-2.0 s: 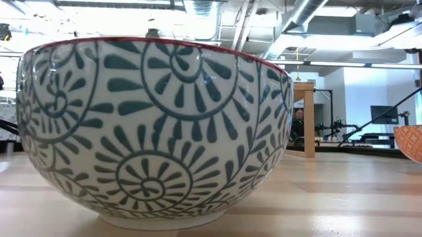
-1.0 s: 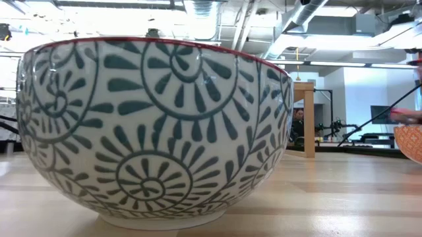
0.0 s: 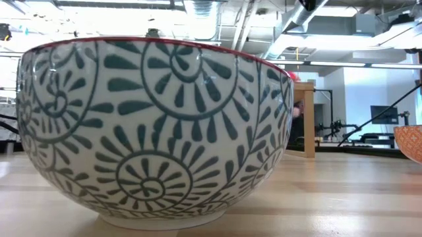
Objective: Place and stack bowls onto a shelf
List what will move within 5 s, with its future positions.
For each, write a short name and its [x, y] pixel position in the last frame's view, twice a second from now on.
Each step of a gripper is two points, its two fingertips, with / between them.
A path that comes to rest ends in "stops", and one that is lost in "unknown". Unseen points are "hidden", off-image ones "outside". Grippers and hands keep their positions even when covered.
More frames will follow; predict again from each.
white bowl: hidden hidden hidden [58, 0] hidden [183, 22] [179, 40] [179, 48] [177, 51] stops
robot's left gripper: outside outside outside outside outside [168, 34]/[168, 34] [163, 46]/[163, 46] [161, 54]/[161, 54] [159, 56]/[159, 56] [161, 56]/[164, 54] [159, 54]/[166, 48]
robot's right gripper: outside outside outside outside outside/[272, 0] outside/[266, 13] outside/[266, 14] outside/[267, 15] outside/[267, 16] [263, 1]/[267, 19] outside/[262, 10]

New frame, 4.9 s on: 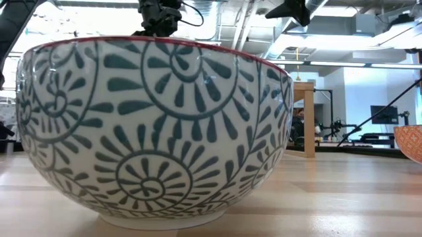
orange patterned bowl: [421, 144] [421, 144] [421, 144] [421, 144] [421, 144] [421, 144] [421, 144] [421, 144] [415, 100] [333, 19] [261, 13]
robot's left gripper: [158, 57]/[165, 52] [168, 17]/[174, 8] outside outside outside stops
robot's right gripper: outside/[265, 15] outside/[258, 3] outside outside outside outside outside outside outside outside [266, 13]/[265, 14]

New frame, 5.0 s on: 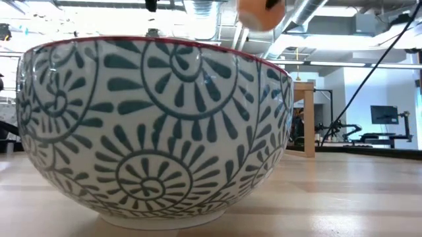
orange patterned bowl: [261, 13] [256, 45] [256, 59] hidden [258, 63] stops
robot's right gripper: [266, 13]/[265, 14] [268, 57]/[267, 57] [266, 63]/[266, 63] [265, 73]/[264, 73] [268, 69]/[265, 69] [270, 60]/[264, 59] [261, 60]/[259, 60] [261, 60]/[259, 60] [263, 58]/[260, 58] [260, 26]/[262, 30] [258, 34]/[258, 34]

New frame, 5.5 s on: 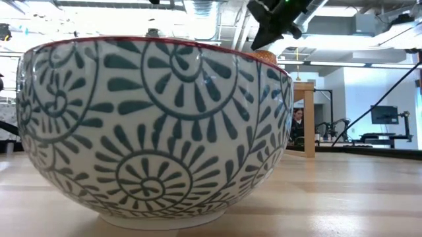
robot's right gripper: [253, 48]/[253, 48] [253, 53]/[253, 53] [257, 29]/[257, 29] [240, 60]/[240, 60] [241, 50]/[241, 50] outside outside outside/[412, 16] outside outside outside

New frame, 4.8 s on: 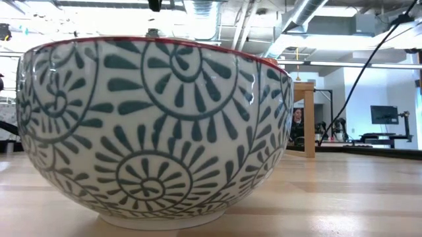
dark blue patterned bowl: hidden hidden hidden hidden [269, 3] [259, 42] [260, 55] [258, 58] stops
robot's left gripper: outside outside outside outside outside outside outside outside outside [185, 1]/outside outside
robot's right gripper: outside outside outside outside [278, 16]/[279, 17] [273, 50]/[274, 51] [273, 60]/[274, 61] [267, 58]/[276, 62] [284, 37]/[290, 41] [298, 12]/[301, 20] outside

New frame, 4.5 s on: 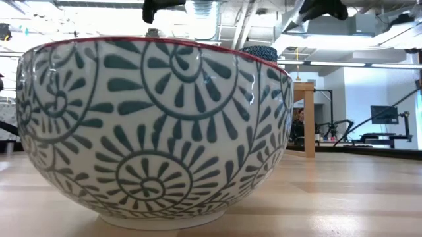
robot's left gripper: [185, 1]/outside outside outside [153, 8]/outside [74, 100]/[83, 97] [86, 109]/[89, 109] [88, 121]/[86, 124] [85, 129]/[84, 130] [69, 101]/[69, 101] [85, 18]/[85, 18] outside
robot's right gripper: [298, 12]/[301, 20] outside outside outside outside outside/[265, 7] outside/[264, 9] outside/[265, 5] stops

